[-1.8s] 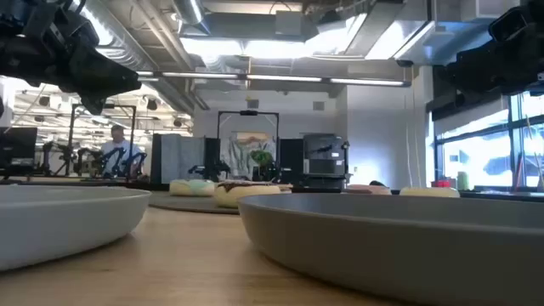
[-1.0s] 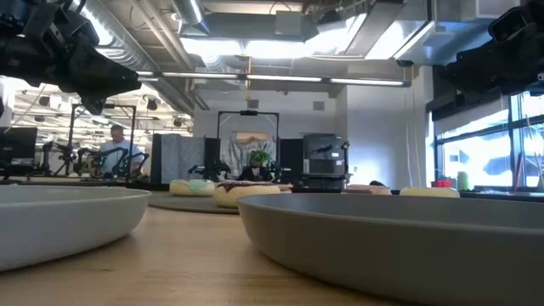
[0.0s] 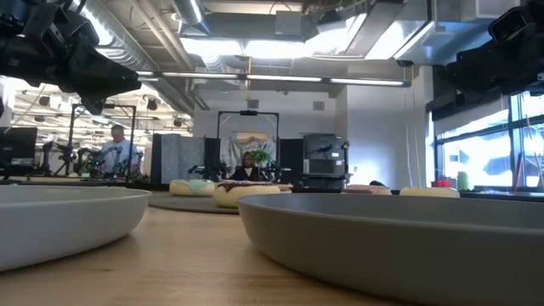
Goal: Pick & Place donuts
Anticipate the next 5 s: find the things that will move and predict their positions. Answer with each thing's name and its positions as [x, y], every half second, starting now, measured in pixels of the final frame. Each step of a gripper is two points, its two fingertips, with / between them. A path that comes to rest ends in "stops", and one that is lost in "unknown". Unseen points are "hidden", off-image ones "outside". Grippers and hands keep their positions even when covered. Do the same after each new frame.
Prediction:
robot's right gripper: [456, 58]/[436, 73] [456, 58]/[436, 73] [456, 58]/[436, 73] [456, 58]/[436, 73] [456, 58]/[436, 73] [452, 56]/[434, 71] [452, 59]/[434, 73] [451, 61]/[433, 72] [432, 70]/[423, 77] [426, 73]/[421, 80] [426, 73]/[421, 81]

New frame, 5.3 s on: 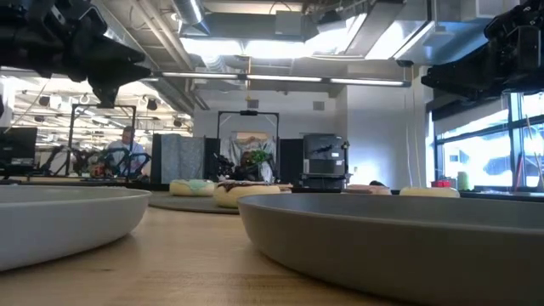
small white donut with blue icing: hidden hidden hidden hidden [109, 189] [112, 116] [67, 137] [20, 165] [7, 173] [5, 174] [2, 184]
robot's left gripper: [151, 75]/[145, 63] [135, 120]/[128, 117] [114, 177]/[104, 180] [107, 194]/[98, 199] [108, 190]/[105, 191] [111, 111]/[109, 110] outside outside outside outside outside

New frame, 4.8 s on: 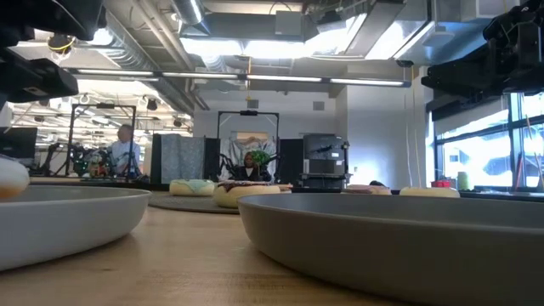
small white donut with blue icing: [3, 178] [2, 197] hidden hidden hidden hidden hidden hidden hidden hidden hidden
pale yellow donut with light icing: [429, 197] [429, 197] [429, 197] [429, 197] [429, 197] [429, 197] [403, 163] [392, 129] [388, 162] [386, 192] [388, 199]
robot's left gripper: outside outside [79, 95]/[65, 86] [205, 66]/[204, 62] [215, 53]/[215, 47] [214, 58]/[213, 53] stops
robot's right gripper: [426, 72]/[421, 81] [426, 72]/[421, 81] [433, 64]/[425, 76] [428, 137]/[434, 146] [430, 170]/[440, 174] [431, 192]/[440, 194] [412, 164]/[413, 165] [386, 107]/[386, 108] [377, 150]/[376, 151] [375, 172]/[372, 174] [382, 168]/[370, 176]

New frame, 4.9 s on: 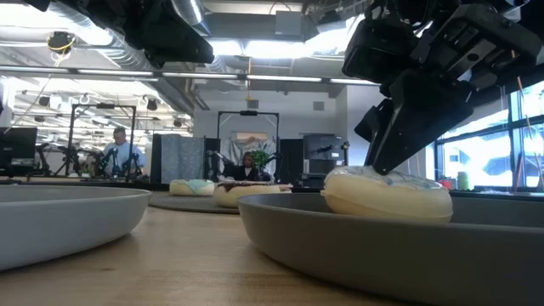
pale yellow donut with light icing: [388, 196] [388, 208] stops
small donut with chocolate sprinkles: hidden hidden hidden hidden [297, 122] [258, 114] [219, 148] [205, 177] [198, 183] [191, 188] [192, 191]
robot's left gripper: [213, 59]/[213, 54] [213, 60]/[212, 55] [213, 60]/[212, 55] [213, 60]/[212, 55] [213, 60]/[212, 55] [209, 62]/[207, 55] [173, 84]/[169, 74] [171, 87]/[168, 77] [171, 87]/[167, 77] [171, 88]/[167, 78] [189, 92]/[187, 86]
robot's right gripper: [379, 170]/[369, 177] [371, 127]/[364, 135] [353, 174]/[355, 174] [358, 196]/[359, 196] [329, 160]/[329, 160] [259, 96]/[259, 96] [214, 152]/[215, 152] [209, 175]/[209, 175] [192, 163]/[192, 163] [193, 185]/[194, 185] [203, 184]/[207, 182]

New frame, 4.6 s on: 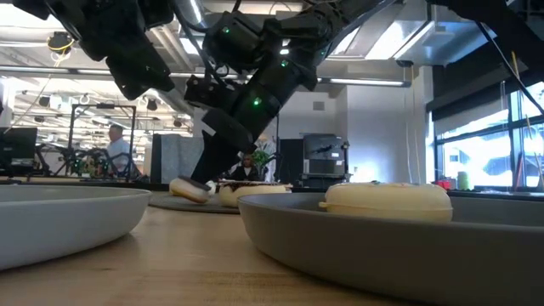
small donut with chocolate sprinkles: [190, 190] [193, 192] [196, 194] [199, 196] [199, 196] [199, 196] [198, 194] [197, 194] [164, 196] [111, 201] [57, 205]
robot's left gripper: [173, 88]/[169, 78] [192, 95]/[192, 90] [196, 120]/[197, 116] [213, 101]/[215, 95] [215, 113]/[219, 106] [209, 176]/[212, 175] [199, 189]/[201, 189] [197, 191]/[198, 191] [204, 134]/[204, 134] [101, 126]/[101, 126] [69, 197]/[69, 197]
robot's right gripper: [193, 186]/[195, 185] [204, 174]/[207, 173] [251, 136]/[251, 138] [335, 96]/[335, 101] [361, 100]/[360, 106] [362, 102]/[361, 108] [362, 102]/[361, 108] [362, 102]/[361, 108] [364, 104]/[362, 110] [362, 103]/[361, 109] [358, 98]/[358, 104]

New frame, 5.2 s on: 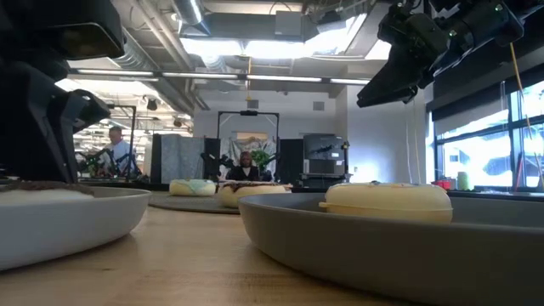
large donut with chocolate glaze: [252, 195] [252, 195] [252, 195] [252, 195] [252, 195] [254, 194] [261, 172] [271, 136] [280, 99] [311, 135] [345, 163]
robot's left gripper: [70, 197]/[66, 197] [71, 198]/[58, 199] [82, 193]/[56, 196] [112, 127]/[89, 121] [172, 40]/[167, 33] [171, 24]/[164, 17] [172, 23]/[164, 18] [175, 22]/[168, 19] stops
robot's right gripper: [358, 98]/[358, 104] [356, 94]/[356, 101] [328, 53]/[323, 61] [286, 83]/[281, 89] [261, 170]/[256, 164] [266, 188]/[263, 183] [267, 189]/[266, 187] [267, 175]/[266, 174] [303, 75]/[302, 76] [348, 98]/[346, 99] [379, 132]/[376, 133]

